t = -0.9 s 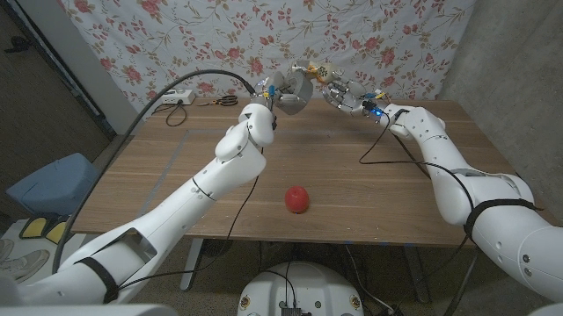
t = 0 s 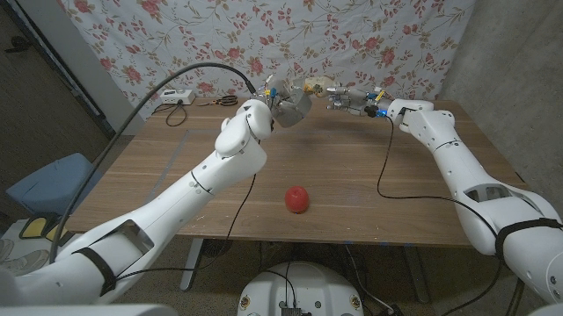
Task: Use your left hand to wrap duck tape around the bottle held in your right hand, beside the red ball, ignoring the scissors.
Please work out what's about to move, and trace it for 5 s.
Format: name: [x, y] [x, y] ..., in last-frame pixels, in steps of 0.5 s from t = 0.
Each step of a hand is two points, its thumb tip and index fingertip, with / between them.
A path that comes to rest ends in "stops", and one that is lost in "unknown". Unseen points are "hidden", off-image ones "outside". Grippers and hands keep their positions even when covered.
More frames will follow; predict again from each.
gray duct tape roll: [293, 107] [289, 118] [285, 131] [281, 138] [276, 142] [273, 144] [275, 147] [281, 154] stops
plastic bottle with beige label: [316, 86] [311, 95] [307, 104] [302, 111] [297, 116] [293, 122] [292, 132] [297, 137] stops
left robot hand: [296, 110] [293, 121] [289, 133] [284, 140] [282, 144] [284, 150] [283, 148] [283, 145] [287, 138] [293, 124] [296, 109]
right robot hand: [327, 90]/[327, 97] [322, 99]/[327, 104] [318, 110]/[323, 104] [312, 117]/[318, 106] [309, 121]/[314, 110] [311, 122]/[311, 113] [311, 124]/[312, 113] [308, 125]/[311, 113] [305, 122]/[310, 109] [303, 112]/[308, 100] [303, 100]/[308, 90]

